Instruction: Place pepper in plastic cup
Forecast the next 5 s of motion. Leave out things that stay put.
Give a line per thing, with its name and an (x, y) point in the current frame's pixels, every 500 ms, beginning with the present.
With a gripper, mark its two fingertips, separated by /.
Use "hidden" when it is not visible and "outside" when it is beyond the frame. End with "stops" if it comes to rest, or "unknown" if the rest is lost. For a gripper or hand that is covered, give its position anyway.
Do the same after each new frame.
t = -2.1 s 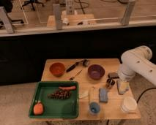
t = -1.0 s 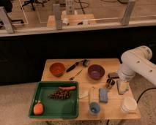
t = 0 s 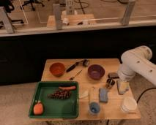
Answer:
robot's right gripper: (121, 91)/(116, 73) (121, 91)/(116, 73) (121, 91)/(116, 73) (121, 91)/(116, 73) (120, 91)/(115, 73) (106, 88)/(102, 70) (98, 90)/(93, 71) (95, 89)/(91, 70) (81, 90)/(77, 72) (78, 95)/(73, 78) (77, 97)/(72, 80)

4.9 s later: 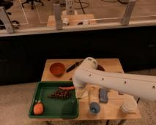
robot's right gripper: (77, 97)/(72, 79) (73, 98)/(68, 82) (70, 96)/(65, 84) (69, 96)/(65, 85) (70, 96)/(66, 85) (73, 95)/(69, 84) (75, 94)/(72, 83) (75, 96)/(71, 85) (74, 97)/(71, 86) (74, 95)/(71, 84) (74, 95)/(70, 85)

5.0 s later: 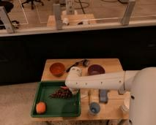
red chili pepper: (69, 87) (69, 87) (69, 87) (69, 87) (69, 87) (69, 88) (69, 88) (69, 88) (69, 87) (70, 83) (70, 77)
robot's right gripper: (74, 95)/(70, 85) (74, 95)/(70, 84) (74, 94)/(71, 85) (73, 89)/(72, 88) (73, 90)/(73, 89) (73, 90)/(73, 89) (73, 90)/(73, 89) (73, 90)/(73, 89) (73, 90)/(73, 89) (74, 84)/(73, 83) (77, 79)/(76, 78)

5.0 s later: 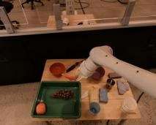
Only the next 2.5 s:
red chili pepper: (70, 77) (72, 78) (77, 81) (84, 87) (89, 91) (90, 94)
robot's right gripper: (77, 79)/(76, 78) (80, 80)/(79, 79) (80, 81)/(79, 80) (89, 88)/(89, 87) (95, 96)/(95, 94) (97, 100)/(97, 99)

